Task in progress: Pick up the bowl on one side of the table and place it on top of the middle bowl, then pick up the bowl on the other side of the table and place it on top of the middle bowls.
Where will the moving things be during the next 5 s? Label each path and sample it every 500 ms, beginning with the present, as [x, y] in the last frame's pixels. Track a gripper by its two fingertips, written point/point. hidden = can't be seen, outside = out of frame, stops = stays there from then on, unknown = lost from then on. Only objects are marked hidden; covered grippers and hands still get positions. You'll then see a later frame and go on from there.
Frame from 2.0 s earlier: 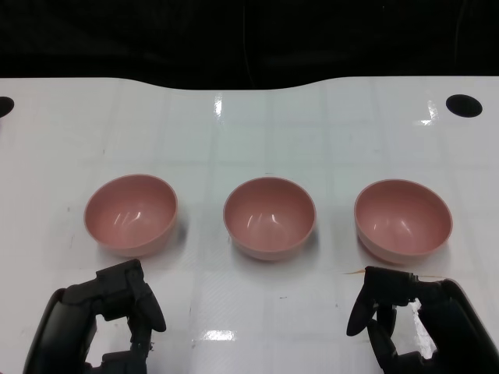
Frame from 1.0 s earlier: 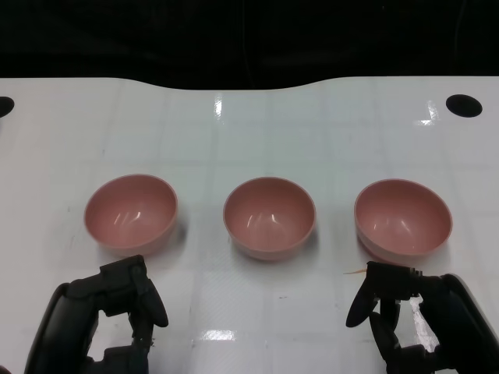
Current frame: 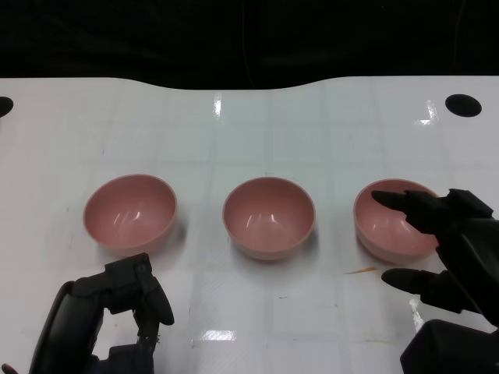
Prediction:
pink bowl: [403, 221] [403, 221] [403, 221] [410, 215] [393, 179] [341, 158] [287, 170] [274, 186] [266, 203] [261, 213] [259, 216]
right gripper: [383, 276]/[373, 194] [386, 273]/[370, 190] [389, 282]/[371, 212] [389, 263]/[378, 226] [377, 228]/[370, 195] [334, 211]/[327, 174] [290, 223]/[278, 185] [278, 240]/[263, 206] [266, 251]/[245, 209] [260, 254]/[233, 206] [267, 259]/[235, 211]

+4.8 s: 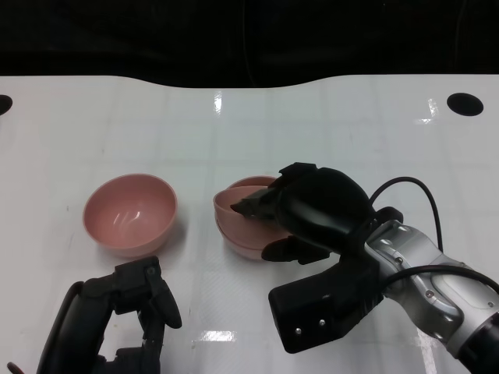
pink bowl: [131, 215] [131, 215] [131, 215] [131, 215] [131, 215] [131, 215] [131, 215] [131, 215] [131, 215] [131, 215] [132, 204]
left gripper: [150, 306]/[178, 327] [150, 306]/[177, 326] [149, 305]/[176, 325] [149, 305]/[177, 326] [149, 304]/[177, 325] [158, 303]/[181, 313] [173, 302]/[185, 261] [145, 285]/[153, 207] [136, 280]/[148, 205] [135, 277]/[151, 216] [133, 261]/[155, 204]
right gripper: [262, 254]/[232, 206] [274, 266]/[240, 218] [274, 267]/[240, 205] [282, 264]/[253, 194] [302, 266]/[280, 212] [348, 284]/[322, 274] [376, 296]/[353, 309] [375, 304]/[356, 319] [373, 307]/[354, 322] [370, 309]/[352, 323] [369, 310]/[351, 325]

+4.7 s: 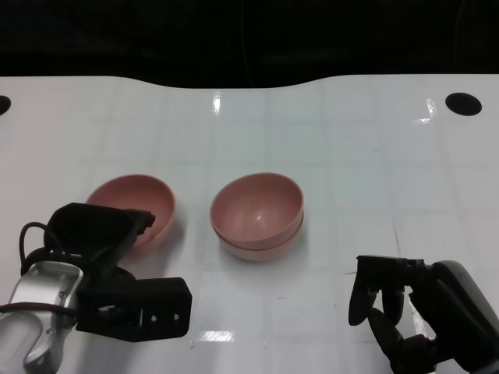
pink bowl: [131, 215] [133, 197] [134, 178] [159, 163] [200, 150] [234, 171] [257, 206] [251, 201] stops
left gripper: [134, 277]/[152, 221] [133, 251]/[157, 193] [132, 226]/[161, 166] [154, 212]/[187, 149] [193, 205]/[227, 139] [223, 226]/[255, 173] [240, 258]/[271, 223] [238, 257]/[274, 217] [244, 260]/[281, 179] [235, 258]/[261, 158] [203, 262]/[219, 186]
right gripper: [370, 309]/[352, 324] [369, 310]/[351, 325] [368, 310]/[350, 326] [367, 310]/[349, 326] [366, 310]/[348, 326] [364, 310]/[345, 326] [361, 310]/[342, 326] [359, 310]/[341, 326] [358, 310]/[339, 326] stops

